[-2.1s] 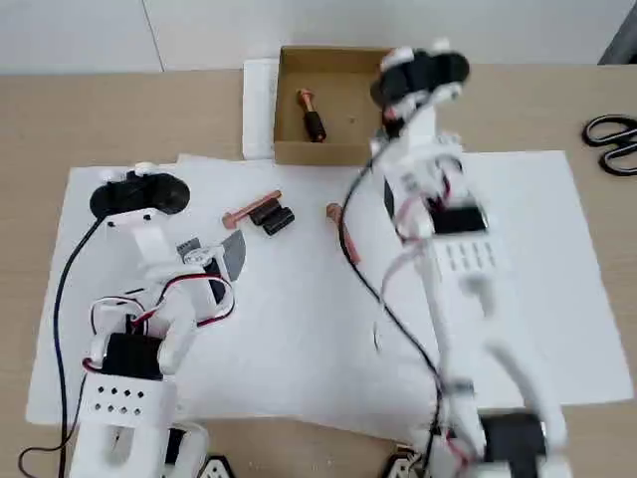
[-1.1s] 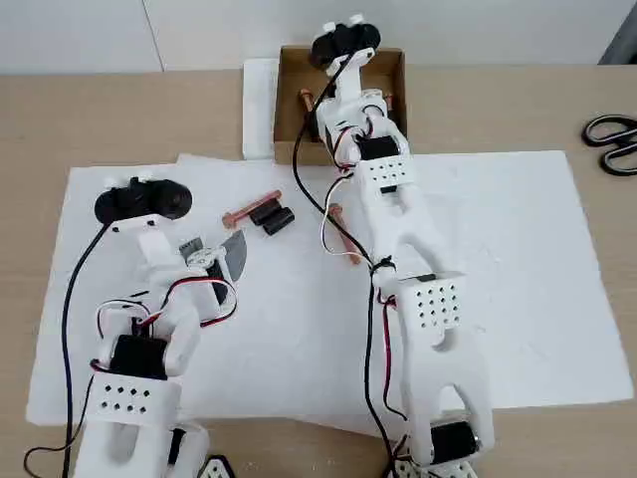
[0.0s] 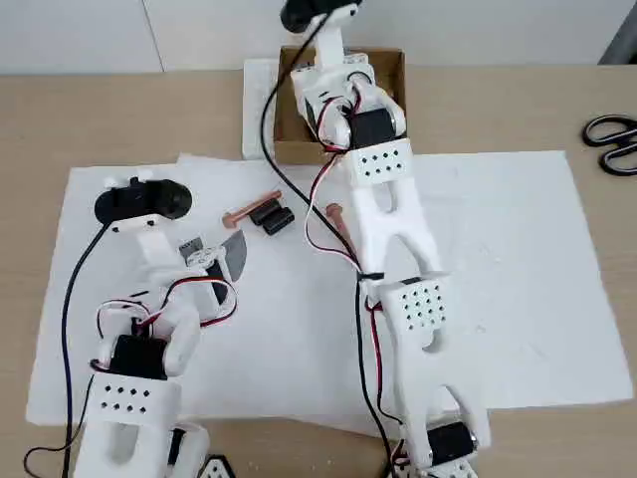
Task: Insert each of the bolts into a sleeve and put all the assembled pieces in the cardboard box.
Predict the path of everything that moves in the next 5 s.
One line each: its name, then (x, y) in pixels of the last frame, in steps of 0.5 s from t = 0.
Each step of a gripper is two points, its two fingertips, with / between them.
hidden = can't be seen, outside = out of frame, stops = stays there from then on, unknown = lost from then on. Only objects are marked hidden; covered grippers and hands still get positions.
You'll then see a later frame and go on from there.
black sleeve: (279, 221) (279, 221) (279, 221) (279, 221) (279, 223) (281, 222) (282, 221) (285, 222) (288, 224) (296, 229) (299, 228)
left gripper: (200, 238)/(242, 229) (164, 242)/(207, 237) (113, 263)/(160, 255) stops
right gripper: (309, 103)/(345, 97) (293, 140)/(330, 141) (267, 178)/(300, 184) (263, 200)/(291, 215) (266, 210)/(290, 226) (275, 203)/(298, 220) (276, 202)/(299, 220) (275, 209)/(296, 228) (278, 213)/(297, 232) (287, 218)/(302, 235) (293, 211)/(307, 226)

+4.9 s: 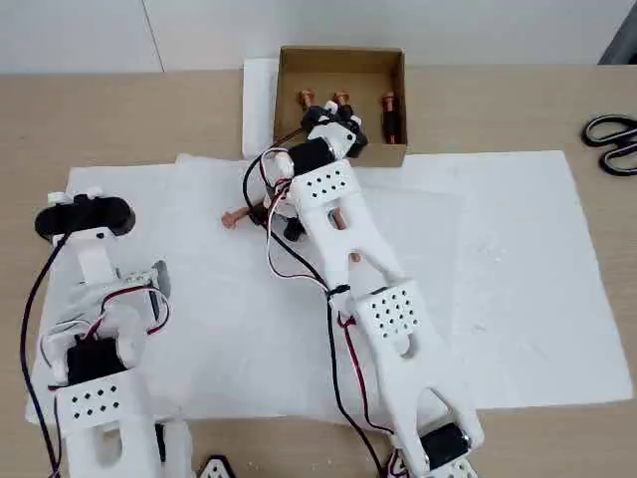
black sleeve: (299, 228) hidden (336, 170) (378, 200) (406, 236) (404, 247) (403, 250) (407, 250) (426, 239) (444, 228) (452, 223)
left gripper: (116, 267)/(162, 260) (110, 260)/(156, 252) (139, 238)/(188, 234) (167, 229)/(215, 227) (185, 233)/(232, 232) (185, 233)/(232, 232) (185, 233)/(232, 232) (185, 233)/(232, 232) (234, 219)/(280, 219) (282, 204)/(329, 206) (311, 207)/(355, 204)
right gripper: (291, 219)/(304, 235) (302, 179)/(318, 188) (319, 170)/(338, 171) (367, 196)/(387, 194) (396, 229)/(416, 229) (394, 239)/(414, 239) (393, 241)/(413, 241) (397, 243)/(417, 242) (416, 232)/(436, 232) (434, 221)/(454, 223) (442, 217)/(462, 219)

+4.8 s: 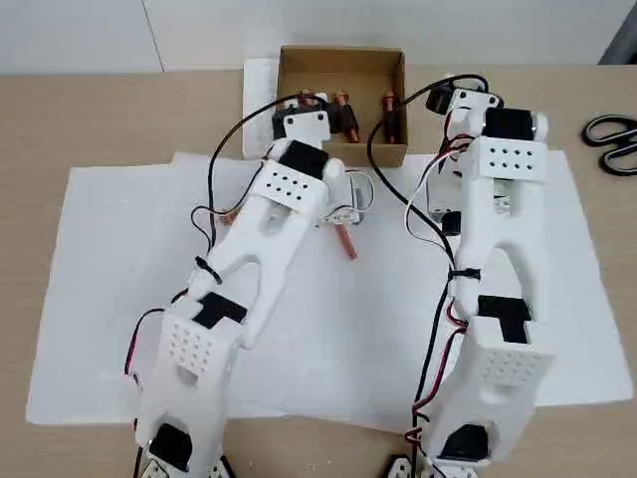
copper bolt: (340, 229) (340, 229) (331, 237) (327, 230) (320, 182) (317, 169) (298, 174) (296, 171) (256, 174) (268, 187) (322, 189)
black sleeve: (452, 223) (452, 223) (451, 232) (450, 236) (454, 225) hidden (426, 240) hidden hidden hidden hidden
left gripper: (311, 202)/(357, 203) (311, 215)/(352, 206) (317, 223)/(333, 217) (317, 216)/(333, 212) (313, 171)/(328, 171) (310, 154)/(325, 154) (291, 157)/(307, 157) (290, 152)/(306, 153) (248, 165)/(266, 165) (262, 177)/(278, 178) (316, 177)/(330, 179)
right gripper: (442, 217)/(462, 219) (442, 217)/(462, 219) (441, 225)/(461, 228) (440, 229)/(460, 232) (444, 221)/(464, 223) (461, 218)/(483, 219) (415, 244)/(437, 240) (406, 269)/(427, 264) (398, 280)/(419, 273) (354, 291)/(373, 281) (350, 265)/(370, 259)

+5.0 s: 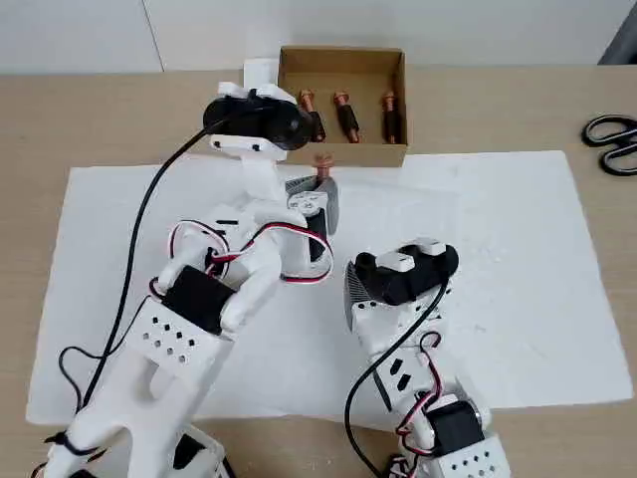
copper bolt: (322, 189) (362, 206) (358, 209) (357, 215) (357, 219) (357, 225) (359, 242) (358, 256) (357, 260) (368, 262) (385, 265)
left gripper: (316, 177)/(330, 179) (356, 196)/(370, 201) (352, 201)/(366, 206) (351, 207)/(365, 211) (351, 210)/(365, 215) (351, 217)/(364, 222) (353, 235)/(365, 239) (352, 249)/(364, 253) (350, 254)/(363, 258) (310, 246)/(328, 247) (243, 232)/(270, 229)
right gripper: (350, 265)/(370, 259) (349, 271)/(369, 264) (349, 271)/(369, 264) (349, 271)/(369, 264) (349, 271)/(369, 264) (349, 271)/(369, 264) (351, 271)/(370, 264) (350, 271)/(370, 264) (349, 271)/(369, 265) (359, 272)/(379, 265) (374, 271)/(395, 266)

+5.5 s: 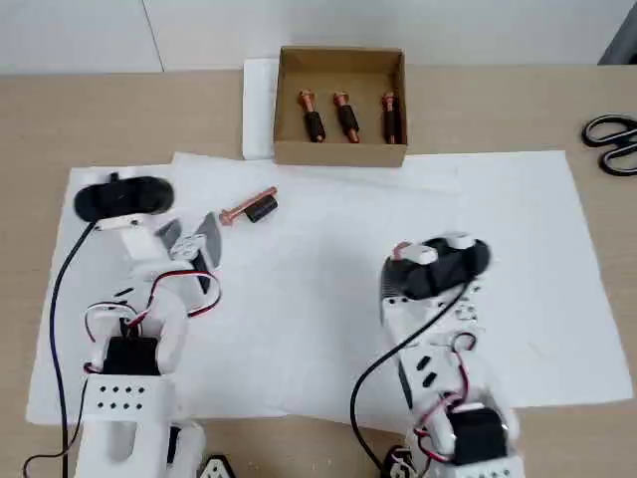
copper bolt: (402, 267) (399, 157) (393, 74) (377, 95) hidden hidden hidden (375, 122) stops
black sleeve: hidden hidden (396, 73) hidden hidden hidden hidden (375, 132) stops
left gripper: (177, 219)/(212, 211) (160, 224)/(194, 214) (147, 228)/(179, 217) stops
right gripper: (390, 271)/(411, 267) (388, 162)/(408, 158) (383, 81)/(402, 78) (368, 104)/(387, 103) (365, 110)/(390, 109) (346, 109)/(378, 105) (310, 122)/(342, 122) (281, 167)/(311, 178) (261, 189)/(288, 203) (251, 199)/(276, 215) (252, 201)/(273, 217)

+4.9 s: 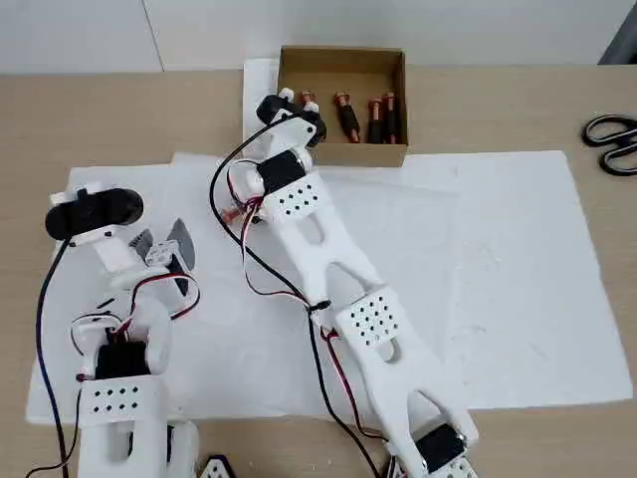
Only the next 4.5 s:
black sleeve: (261, 208) (273, 206) (285, 205) (298, 203) (312, 187) (347, 226) (352, 237) (355, 239) (358, 239) (378, 201)
left gripper: (148, 229)/(180, 218) (148, 229)/(180, 218) (148, 229)/(180, 218) (148, 229)/(180, 218) (148, 229)/(180, 218) (148, 229)/(180, 218) (148, 229)/(180, 218) (148, 229)/(180, 218) (148, 229)/(180, 218) (135, 202)/(173, 195)
right gripper: (250, 201)/(271, 218) (263, 199)/(283, 213) (276, 197)/(295, 209) (289, 195)/(307, 204) (303, 181)/(321, 187) (337, 220)/(357, 219) (342, 232)/(362, 229) (345, 234)/(365, 231) (348, 233)/(368, 231) (368, 199)/(388, 197)

